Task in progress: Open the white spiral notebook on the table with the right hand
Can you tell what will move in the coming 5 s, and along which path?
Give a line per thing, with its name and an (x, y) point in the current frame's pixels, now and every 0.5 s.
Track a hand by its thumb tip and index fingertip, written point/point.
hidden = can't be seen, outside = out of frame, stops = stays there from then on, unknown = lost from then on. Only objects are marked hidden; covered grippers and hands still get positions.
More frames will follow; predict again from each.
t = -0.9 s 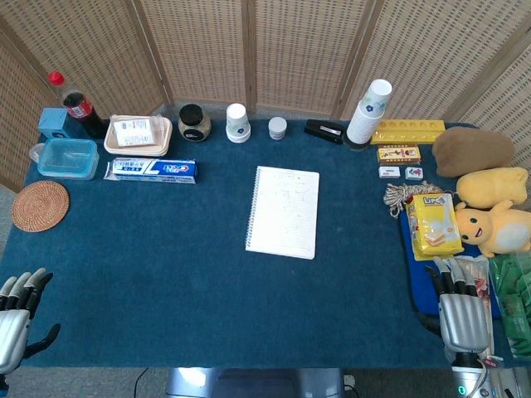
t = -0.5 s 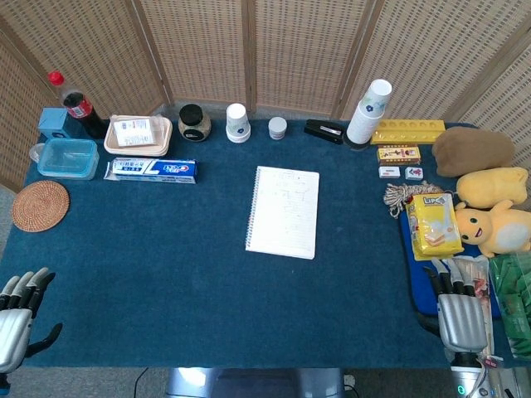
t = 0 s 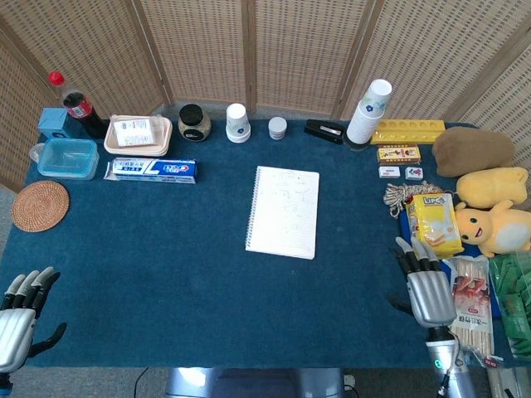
white spiral notebook: (283, 212) (283, 212) (283, 212) (283, 212) (283, 211) (283, 211) (280, 209) (274, 205) (271, 201) (270, 198) (268, 198)
left robot hand: (65, 324)/(59, 274) (74, 321)/(71, 270) (71, 315)/(67, 265) (69, 314)/(64, 263) (69, 316)/(64, 264) (69, 317)/(64, 266) (67, 318)/(61, 267) (64, 319)/(56, 268) (62, 320)/(53, 269) (61, 322)/(50, 271) (55, 326)/(44, 275)
right robot hand: (389, 298)/(392, 250) (334, 273)/(325, 229) (309, 268)/(295, 226) (309, 260)/(296, 220) (315, 257)/(300, 218) (319, 254)/(304, 216) (312, 249)/(297, 212) (301, 240)/(287, 201) (288, 226)/(275, 181) (265, 217)/(251, 166) (244, 221)/(227, 170)

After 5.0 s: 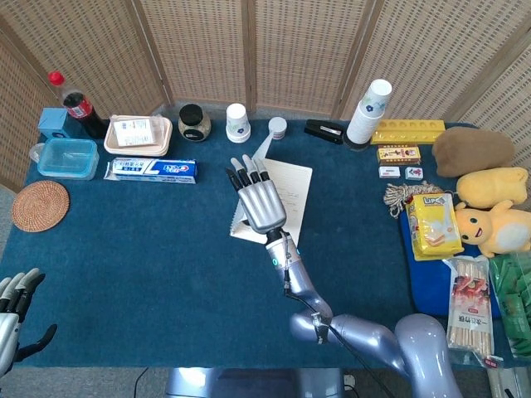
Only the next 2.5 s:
white spiral notebook: (268, 198) (254, 192) (241, 195) stops
left robot hand: (55, 326)/(44, 275) (46, 330)/(33, 280) (41, 333)/(27, 283) (53, 334)/(44, 283) (58, 335)/(53, 283) (50, 333)/(42, 282)
right robot hand: (244, 221)/(227, 170) (215, 219)/(196, 172) (217, 223)/(197, 177) (259, 239)/(242, 191) (325, 259)/(312, 206) (380, 287)/(378, 235)

